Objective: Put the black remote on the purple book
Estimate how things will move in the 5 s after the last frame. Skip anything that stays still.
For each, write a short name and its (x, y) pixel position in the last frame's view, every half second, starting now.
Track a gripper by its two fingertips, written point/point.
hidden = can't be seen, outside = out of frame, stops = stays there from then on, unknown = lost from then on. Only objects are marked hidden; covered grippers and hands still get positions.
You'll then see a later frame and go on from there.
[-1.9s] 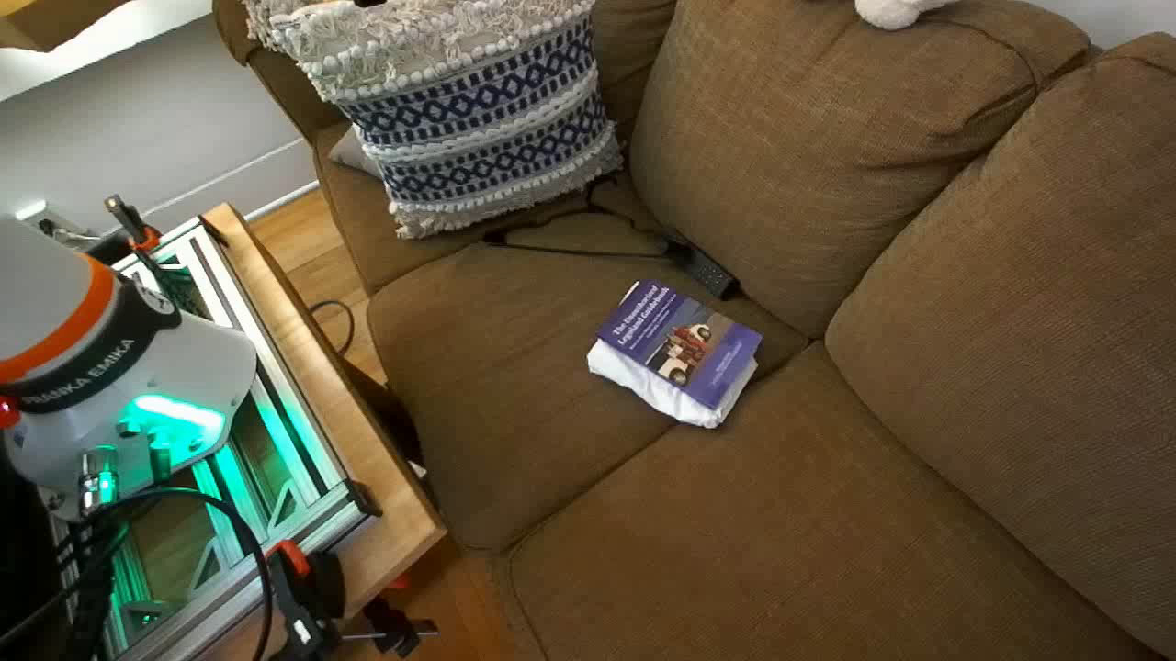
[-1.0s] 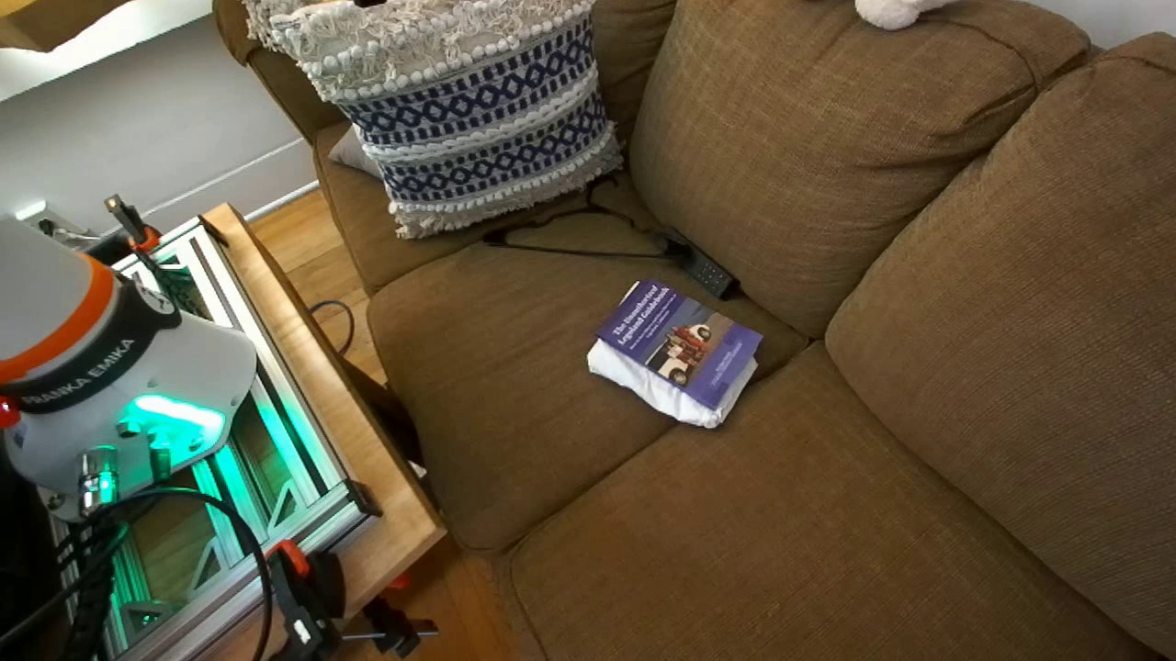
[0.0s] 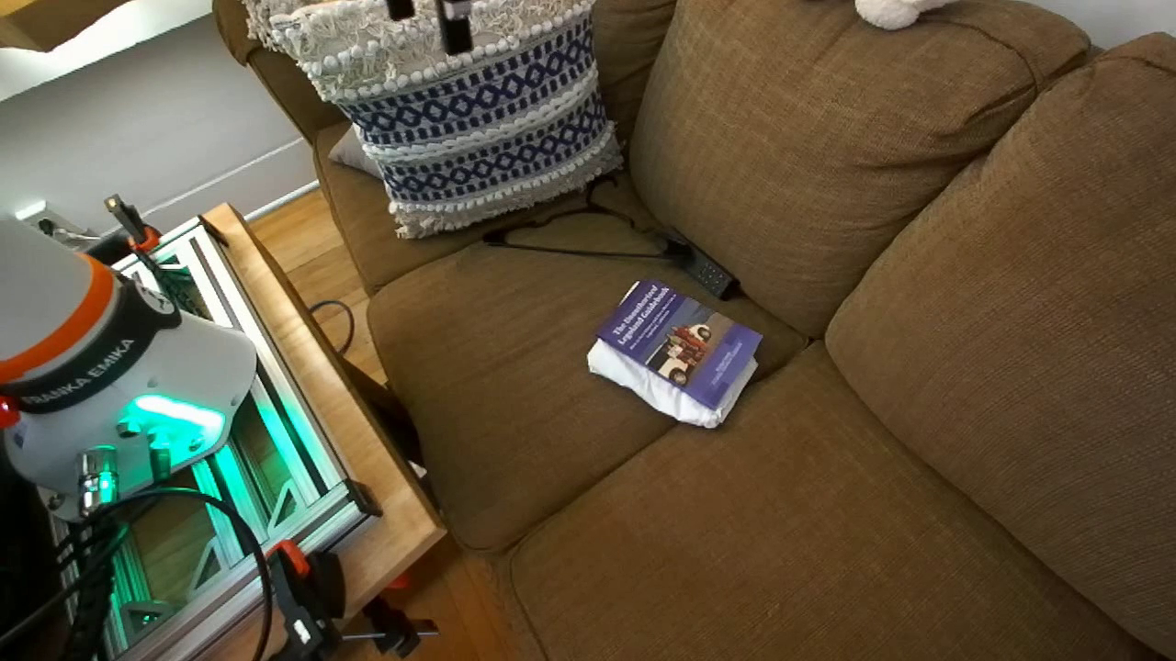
gripper: (462, 53)/(409, 22) (576, 152)/(543, 116) (582, 152)/(557, 113) (658, 237)/(655, 189) (682, 270)/(687, 220) (669, 273)/(694, 230) (685, 306)/(720, 267) (678, 300)/(716, 265) (677, 294)/(717, 264) (686, 288)/(725, 259) (673, 290)/(712, 265)

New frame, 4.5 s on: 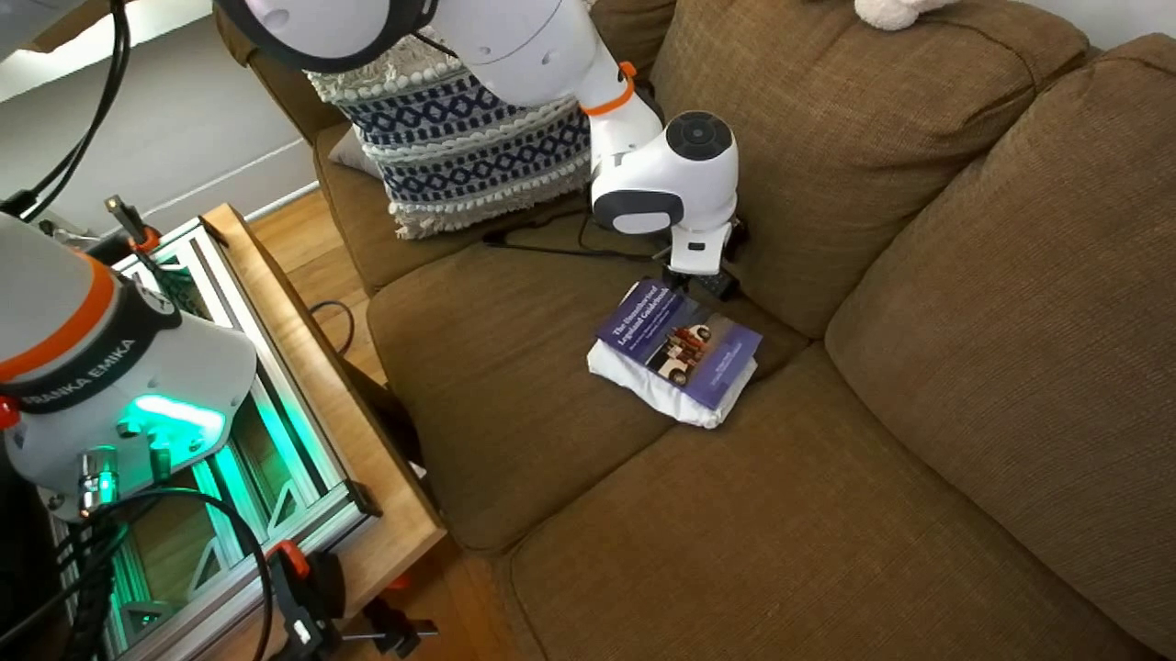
black remote: (698, 264) (698, 264) (698, 264) (693, 268) (686, 270) (676, 265) (666, 254) (655, 271) (651, 286) (653, 299) (654, 312)
gripper: (686, 288)/(726, 259) (673, 290)/(713, 264) (682, 284)/(721, 258) (667, 291)/(705, 269) (673, 290)/(705, 272) (680, 286)/(690, 279) (696, 282)/(705, 273) (702, 299)/(708, 286) (677, 299)/(682, 287) (664, 320)/(672, 310) (662, 337)/(670, 327)

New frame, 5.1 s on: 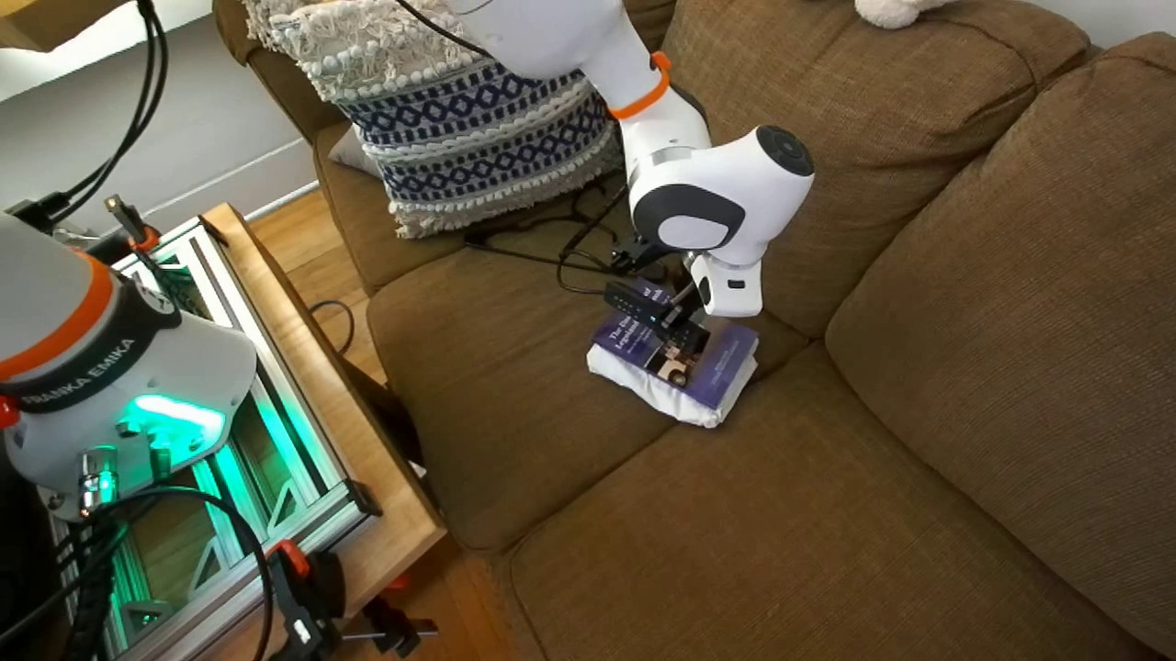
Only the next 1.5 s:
black remote: (654, 316) (660, 322) (666, 329) (671, 334)
gripper: (663, 340)/(671, 331) (668, 350)/(676, 342) (670, 361)/(683, 346) (688, 340)/(712, 306)

